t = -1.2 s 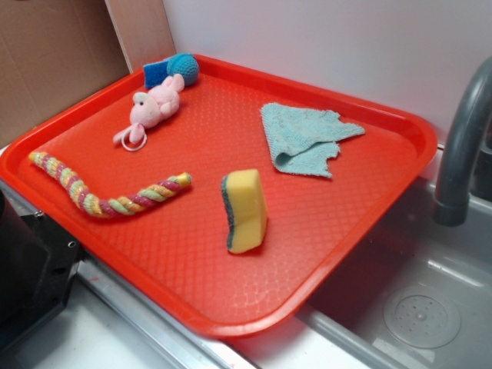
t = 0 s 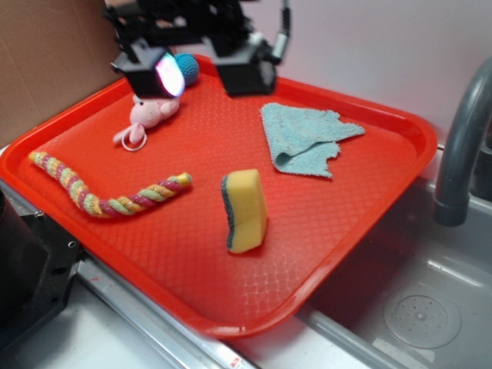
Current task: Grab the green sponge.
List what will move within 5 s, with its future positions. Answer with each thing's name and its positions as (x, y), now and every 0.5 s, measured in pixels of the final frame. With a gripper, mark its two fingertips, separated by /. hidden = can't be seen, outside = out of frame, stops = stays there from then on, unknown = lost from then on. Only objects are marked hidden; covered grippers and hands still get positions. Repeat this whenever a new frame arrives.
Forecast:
robot's right gripper: (188, 105)/(260, 101) (227, 171)/(297, 167) (207, 226)/(273, 231) (206, 284)/(251, 293) (184, 274)/(246, 290) (179, 273)/(242, 289) (218, 241)/(282, 252) (215, 234)/(278, 244) (219, 242)/(275, 252) (215, 241)/(277, 252) (232, 219)/(293, 226)

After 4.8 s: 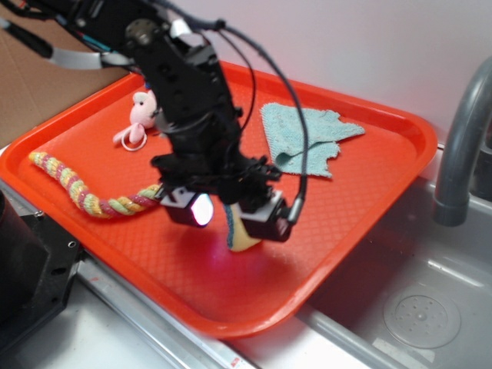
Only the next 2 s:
yellow sponge with green scouring side: (242, 209) (234, 203) (219, 191) (116, 97) (61, 20)
robot's right gripper: (218, 228)/(279, 237) (259, 213)/(319, 219) (232, 196)/(267, 199) (130, 103)/(153, 108) (86, 30)/(107, 37)

